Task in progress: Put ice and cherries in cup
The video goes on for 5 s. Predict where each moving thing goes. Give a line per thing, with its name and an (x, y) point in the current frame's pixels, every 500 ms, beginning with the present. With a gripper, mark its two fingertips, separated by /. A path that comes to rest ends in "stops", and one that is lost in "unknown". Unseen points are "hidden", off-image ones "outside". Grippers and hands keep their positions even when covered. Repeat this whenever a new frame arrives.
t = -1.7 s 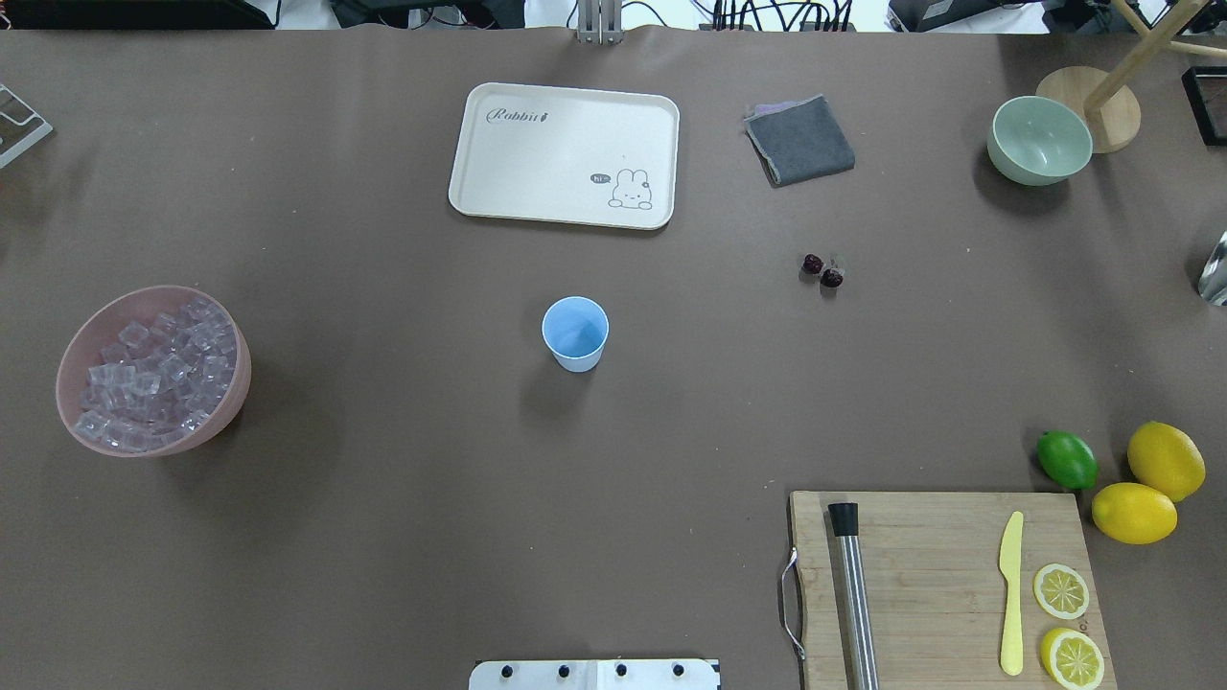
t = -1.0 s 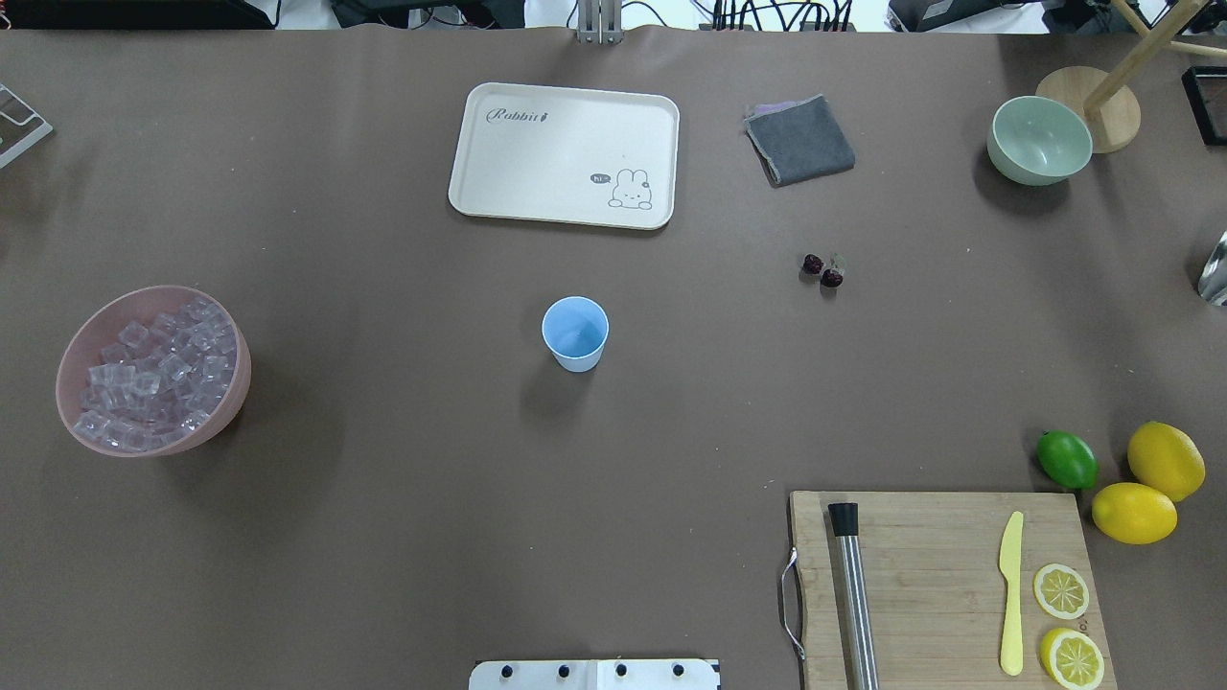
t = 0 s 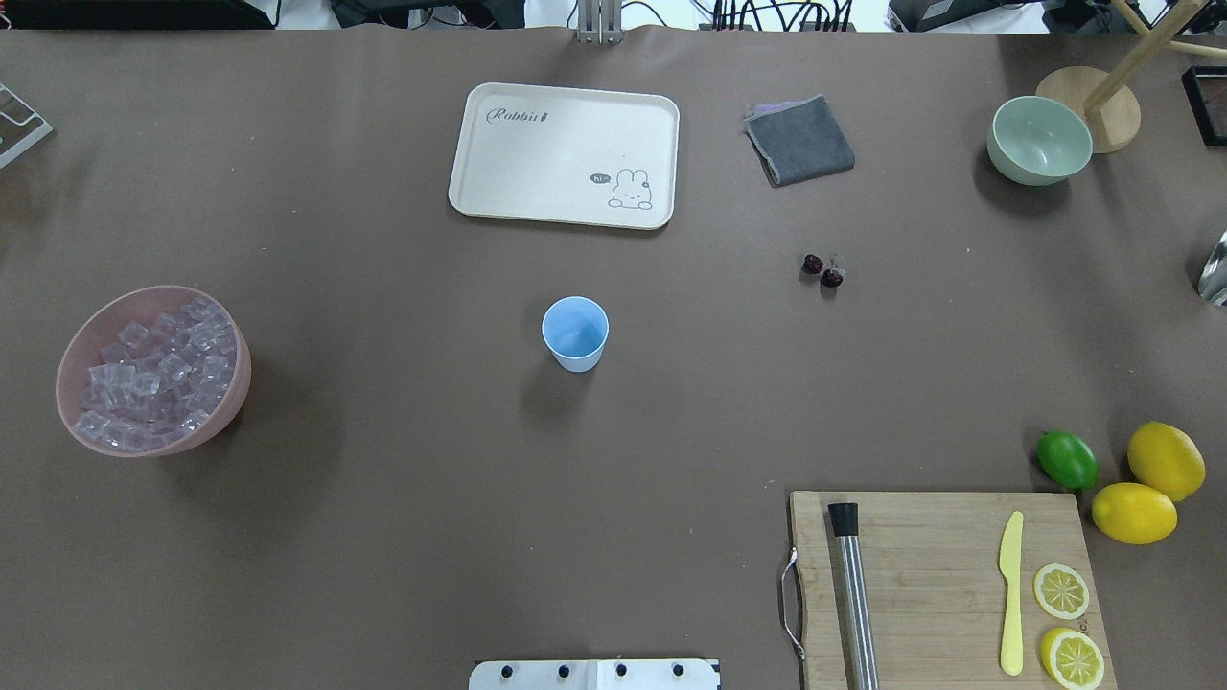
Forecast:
robot's left gripper: outside outside/(38, 65) (109, 146)/(158, 191) (159, 256)/(194, 305) (147, 303)/(176, 356) (141, 313)/(166, 368) (123, 332)/(147, 388) (107, 349)/(132, 405) (115, 359)/(139, 414) (120, 368)/(140, 412) (134, 364)/(147, 394)

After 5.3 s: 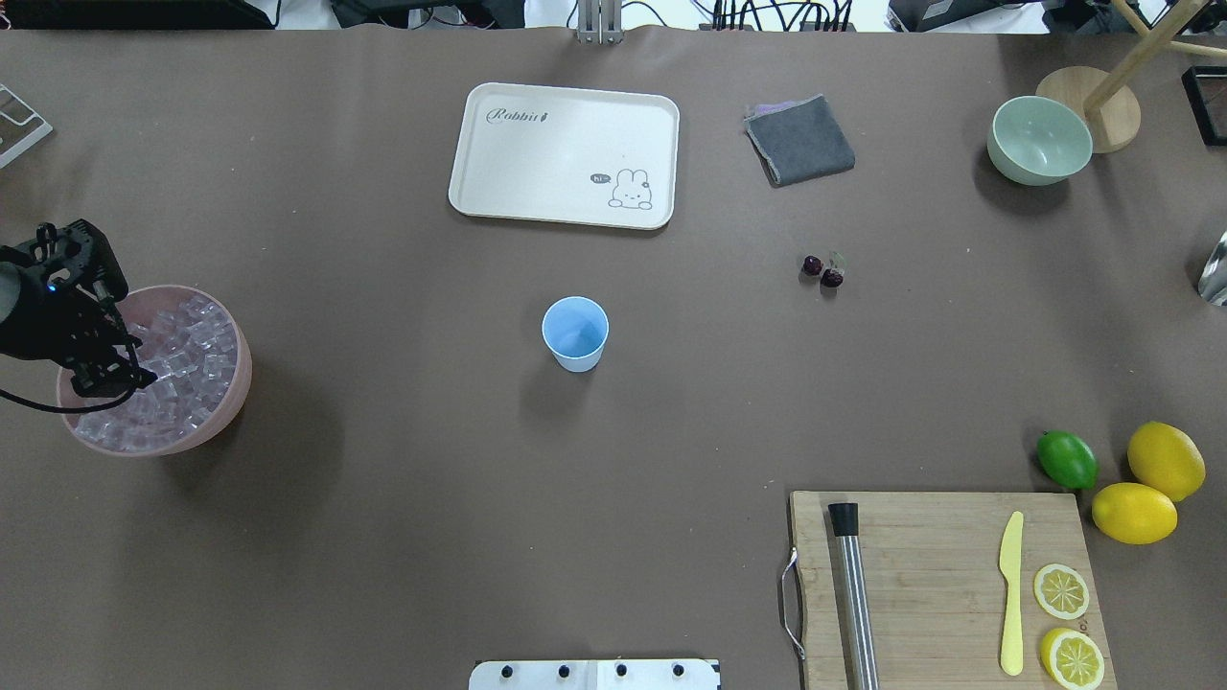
clear ice cube: (146, 387) (182, 289) (258, 182) (391, 204) (517, 257) (583, 259) (588, 280) (585, 304) (583, 325) (581, 343) (581, 343)
robot's left gripper: (138, 346)/(152, 376) (172, 248)/(190, 277) (258, 149)/(282, 175) (386, 167)/(412, 191) (494, 223)/(520, 248) (564, 224)/(589, 249) (590, 264)/(613, 290) (571, 278)/(594, 305) (566, 280)/(591, 309) (558, 268)/(594, 312) (421, 186)/(456, 232)

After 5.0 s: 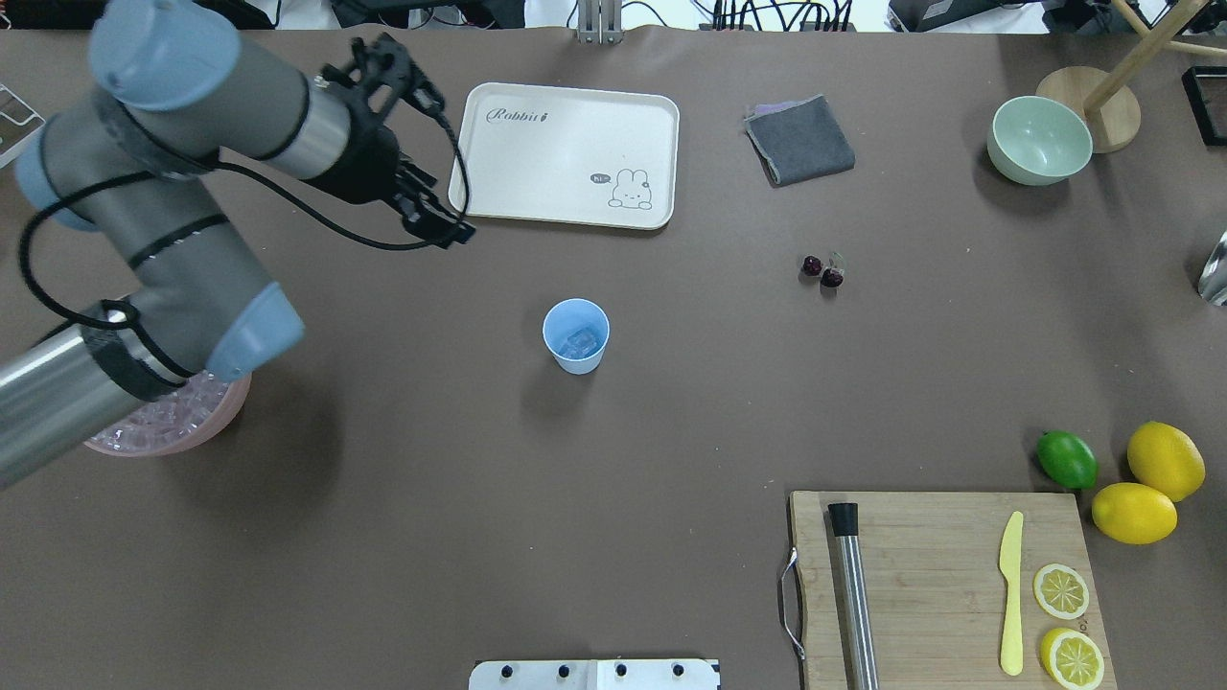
robot's left gripper: (431, 189)/(466, 234) (263, 187)/(296, 233) (171, 215)/(193, 265) (142, 243)/(158, 293) (153, 273)/(164, 324) (155, 303)/(164, 355) (159, 317)/(167, 367) (159, 326)/(167, 373) (153, 336)/(159, 378) (159, 347)/(165, 388) (164, 362)/(167, 386)

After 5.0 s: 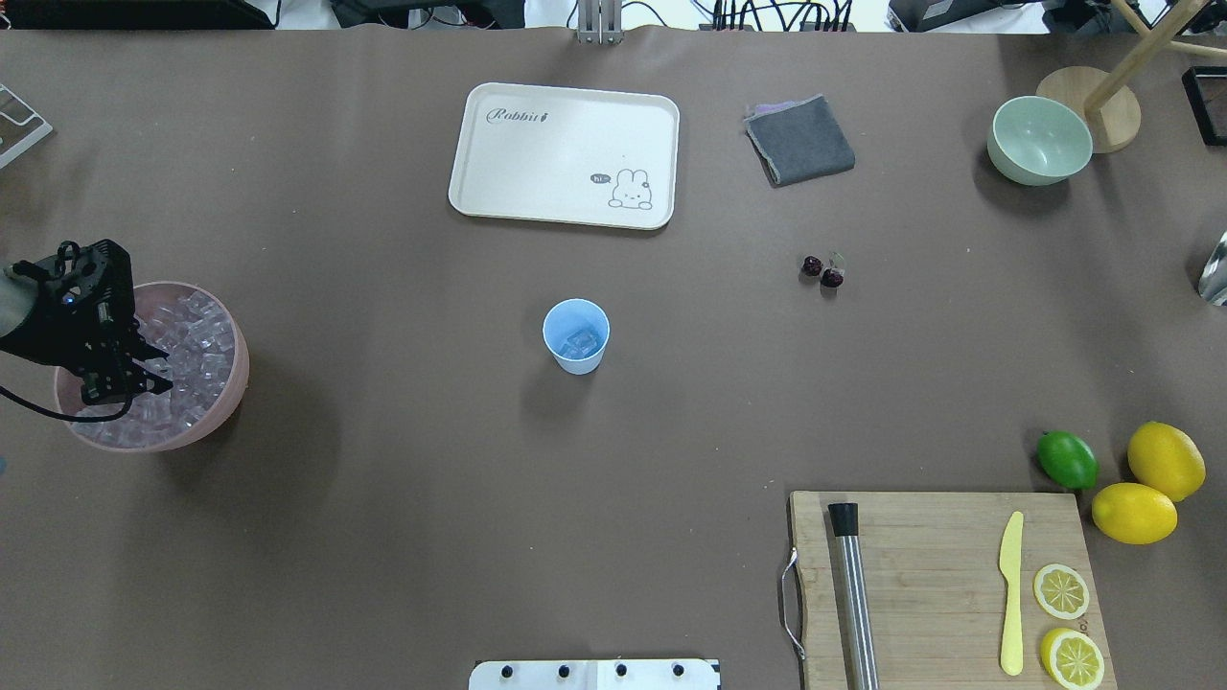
clear ice cube: (157, 366) (157, 331) (222, 251) (361, 200) (523, 265) (588, 323) (583, 306) (569, 332) stops
robot's left gripper: (164, 363)/(167, 386) (159, 339)/(161, 362) (231, 249)/(235, 272) (370, 190)/(379, 211) (524, 253)/(536, 277) (588, 311)/(600, 336) (580, 289)/(593, 313) (573, 279)/(587, 304) (539, 233)/(574, 295) (400, 148)/(441, 200) (255, 77)/(305, 113)
robot's right gripper: outside outside outside outside outside outside outside outside outside outside (1155, 135)/outside

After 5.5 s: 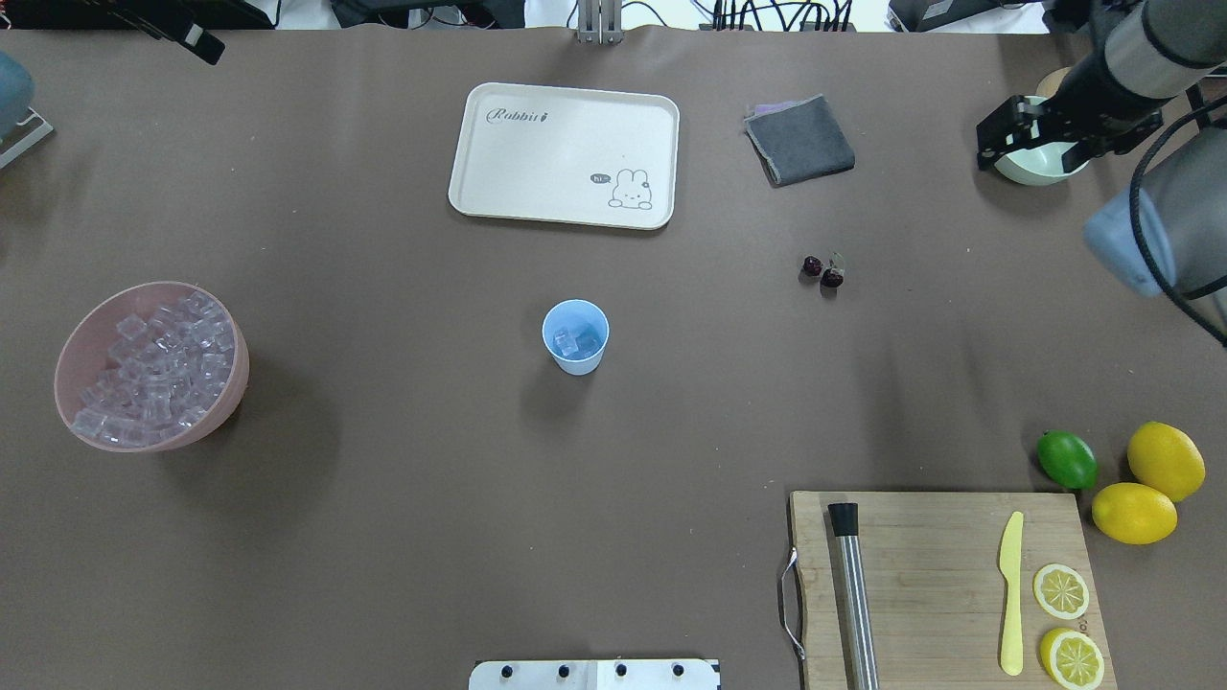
robot's left gripper: (165, 31)/(217, 56) (160, 28)/(211, 55) (161, 25)/(213, 53) (160, 25)/(211, 55) (157, 34)/(207, 64) (156, 32)/(206, 63) (146, 43)/(194, 74) (137, 56)/(184, 89) stops
robot's right gripper: (983, 164)/(1062, 165) (872, 214)/(946, 218) (818, 236)/(886, 247) (810, 256)/(875, 272) (813, 248)/(876, 272) (795, 239)/(856, 265) (786, 259)/(847, 284) (795, 258)/(857, 282) (804, 261)/(852, 279) (806, 271)/(829, 280) (815, 234)/(834, 244)

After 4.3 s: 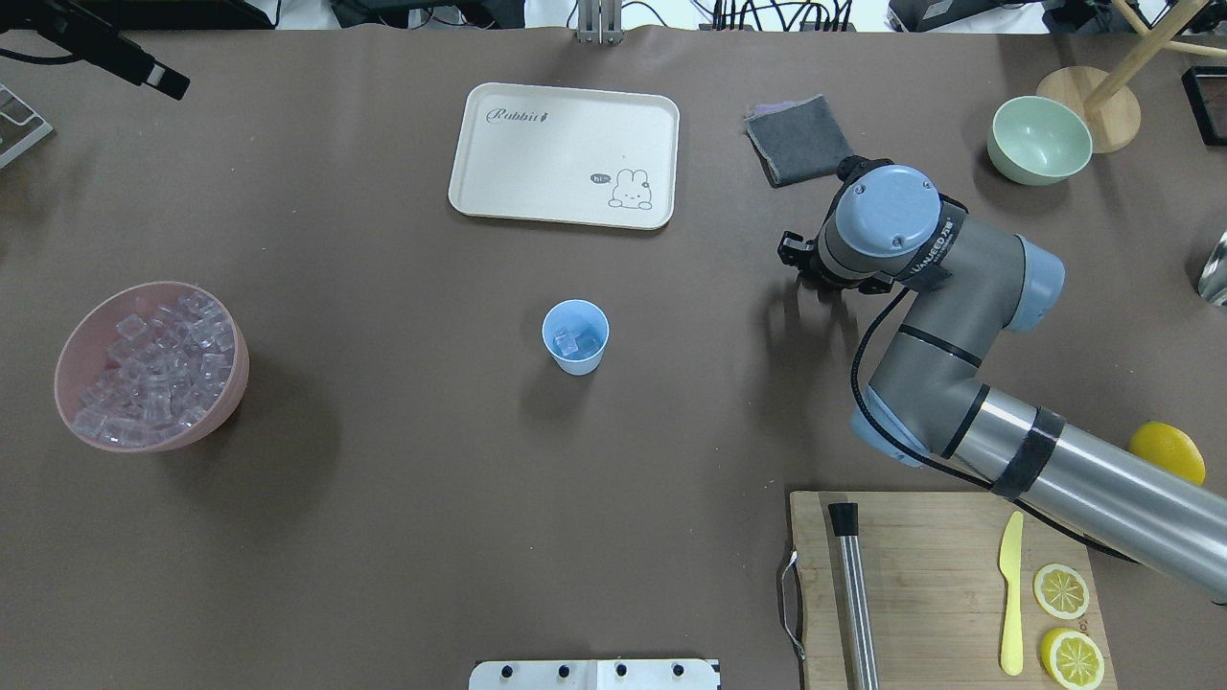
pair of dark cherries: (820, 274) hidden hidden hidden hidden hidden hidden hidden (585, 337) stops
robot's left gripper: (136, 57)/(183, 90) (134, 53)/(182, 86) (138, 49)/(185, 83) (139, 40)/(185, 77) (137, 29)/(184, 68) (132, 16)/(182, 57) (125, 8)/(176, 50) (120, 4)/(173, 46) outside/(157, 27) outside/(34, 9) outside
robot's right gripper: (805, 269)/(839, 282) (811, 259)/(830, 267) (810, 195)/(829, 205) (732, 173)/(752, 184) (624, 247)/(645, 256) (578, 298)/(599, 305) (564, 303)/(594, 311) (550, 290)/(624, 310) (717, 147)/(797, 174) (968, 67)/(1055, 82) (1201, 104)/outside

